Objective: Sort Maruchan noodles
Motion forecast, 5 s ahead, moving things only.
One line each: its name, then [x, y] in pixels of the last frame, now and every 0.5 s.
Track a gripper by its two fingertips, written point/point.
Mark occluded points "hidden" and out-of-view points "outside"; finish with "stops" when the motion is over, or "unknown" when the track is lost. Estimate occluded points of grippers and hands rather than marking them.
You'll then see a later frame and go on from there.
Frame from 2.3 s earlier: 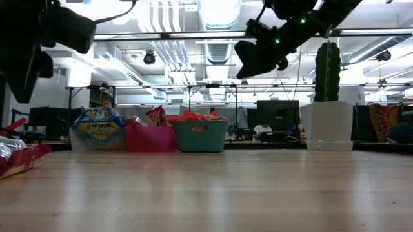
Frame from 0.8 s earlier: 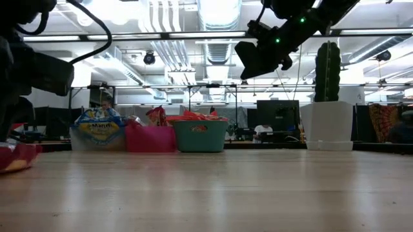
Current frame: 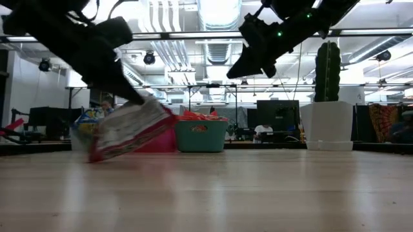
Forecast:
red and white Maruchan ramen packet: [132, 130] [157, 112] [160, 106] [161, 108] [165, 106] [172, 98] [176, 93] [178, 85] [181, 67] [180, 64] [179, 87]
robot's left gripper: [140, 102]/[140, 102] [162, 84]/[162, 84] [165, 80]/[165, 80] [163, 82]/[163, 82] [164, 82]/[164, 82] [173, 65]/[173, 65] [173, 64]/[174, 64] [170, 45]/[171, 44] [145, 32]/[146, 31] [130, 54]/[132, 54] [129, 56]/[132, 56]
robot's right gripper: [227, 76]/[227, 77] [216, 82]/[219, 89] [182, 95]/[187, 109] [178, 84]/[185, 99] [173, 81]/[183, 98] [171, 80]/[179, 94] [174, 86]/[177, 90] [178, 86]/[179, 88] [177, 59]/[178, 61] [177, 58]/[179, 59] [175, 84]/[176, 85]

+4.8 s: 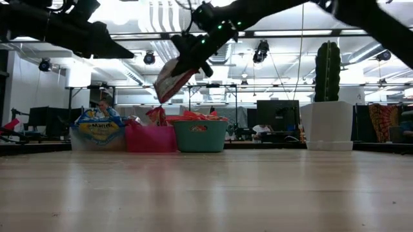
red and white Maruchan ramen packet: [176, 79] [183, 99] [176, 111] [170, 116] [166, 121] stops
robot's left gripper: [129, 55]/[132, 55] [129, 56]/[132, 56] [129, 57]/[132, 57] [130, 58]/[132, 58] [130, 57]/[133, 56] [127, 53]/[129, 52] [113, 52]/[116, 50] [106, 56]/[107, 54] [102, 50]/[103, 48] [102, 53]/[103, 50] [100, 63]/[102, 60]
robot's right gripper: [174, 75]/[175, 75] [181, 96]/[182, 96] [171, 112]/[173, 113] [161, 107]/[165, 109] [162, 121]/[165, 121] [160, 96]/[167, 98] [167, 69]/[173, 73] [213, 54]/[215, 60] [261, 61]/[262, 66] [294, 44]/[292, 51] [310, 36]/[309, 42]

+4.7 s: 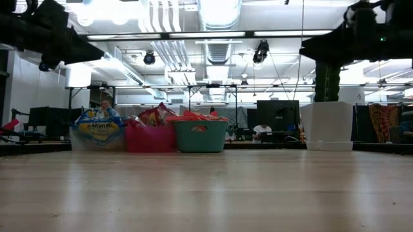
robot's left gripper: [100, 56]/[102, 54] [101, 69]/[103, 66] [103, 72]/[103, 69] [94, 51]/[93, 50] [99, 53]/[98, 53] stops
robot's right gripper: [303, 42]/[300, 48] [315, 36]/[313, 41] [318, 44]/[317, 47] [317, 63]/[316, 65] [317, 78]/[317, 77] stops

